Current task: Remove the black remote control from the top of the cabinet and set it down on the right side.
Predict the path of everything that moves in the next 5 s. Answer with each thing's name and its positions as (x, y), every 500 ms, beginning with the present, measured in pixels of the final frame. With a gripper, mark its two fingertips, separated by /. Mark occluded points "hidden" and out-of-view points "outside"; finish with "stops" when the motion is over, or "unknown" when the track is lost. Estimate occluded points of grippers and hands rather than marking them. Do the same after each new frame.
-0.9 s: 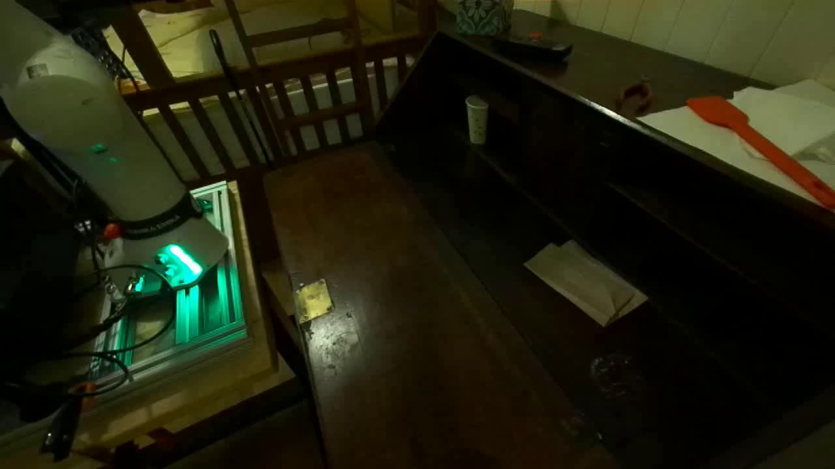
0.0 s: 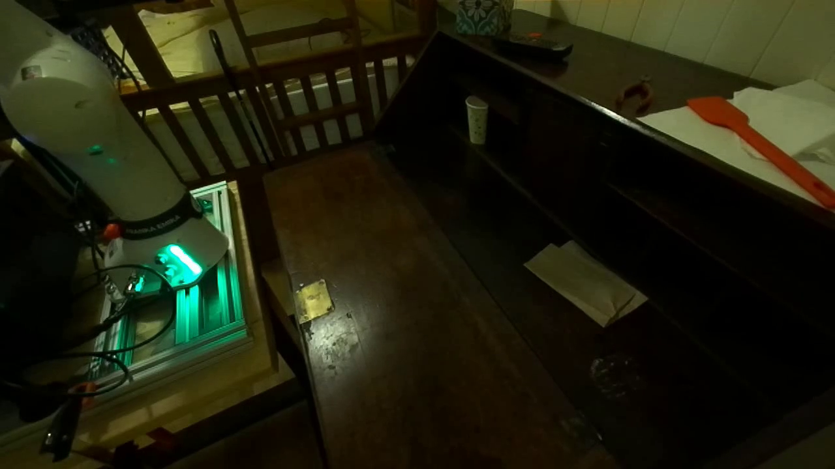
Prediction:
black remote control: (532, 50) (532, 50) (532, 50) (532, 50) (532, 50) (532, 50) (532, 50) (532, 50) (532, 48) (531, 38) (539, 18)
gripper: outside outside outside outside outside (506, 26)/(521, 12) (525, 30)/(540, 12) (525, 44)/(541, 28) (523, 54)/(539, 39) (524, 54)/(534, 44) (527, 19)/(542, 9)

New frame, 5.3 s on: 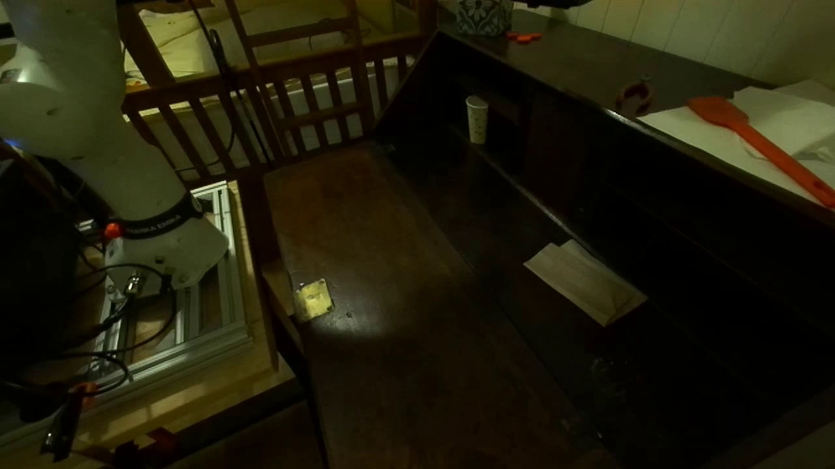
black remote control: (548, 1) (532, 49) (522, 100) (518, 158) (514, 215) (529, 279) (551, 332) (560, 343) stops
gripper: (534, 8)/outside (529, 52)/(560, 41) (489, 136)/(521, 131) (491, 134)/(523, 128) (490, 190)/(524, 188) (499, 287)/(538, 297) (534, 326)/(574, 340) (540, 339)/(577, 354) (540, 317)/(601, 338) (495, 231)/(553, 236) (415, 142)/(467, 155)

